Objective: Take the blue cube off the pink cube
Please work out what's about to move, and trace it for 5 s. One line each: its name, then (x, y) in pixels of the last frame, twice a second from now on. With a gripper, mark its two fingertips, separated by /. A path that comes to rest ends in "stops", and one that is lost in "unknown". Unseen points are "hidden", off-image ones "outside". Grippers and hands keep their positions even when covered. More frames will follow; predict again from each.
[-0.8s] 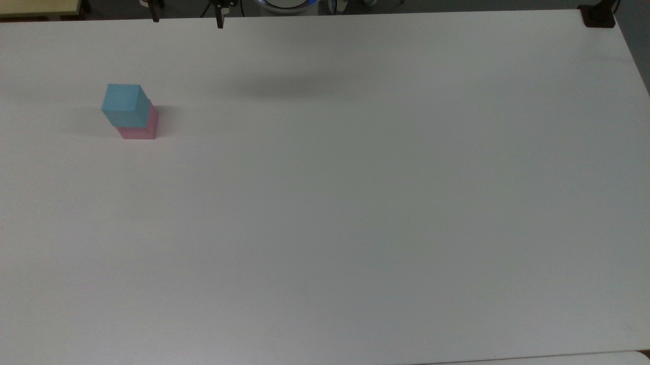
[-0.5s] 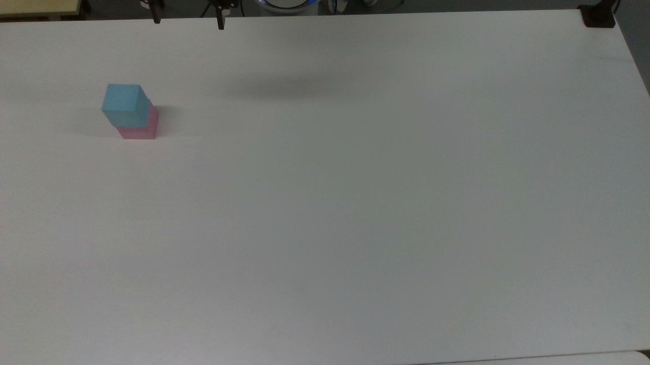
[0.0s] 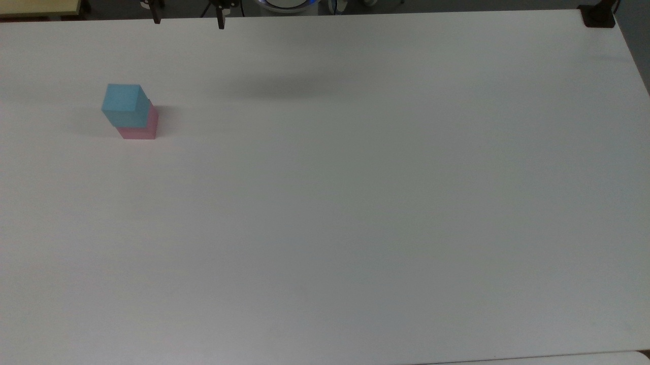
blue cube: (126, 105) (126, 105) (126, 105) (126, 105) (122, 106) (113, 105) (81, 111) (62, 116) stops
gripper: (161, 22)/(218, 27) (96, 14)/(152, 7) (71, 41)/(123, 42) (86, 76)/(133, 82) (96, 93)/(139, 98) (99, 96)/(127, 100) (45, 85)/(75, 89) (44, 109)/(72, 113) (27, 106)/(73, 113) (34, 47)/(87, 61) outside/(188, 4)

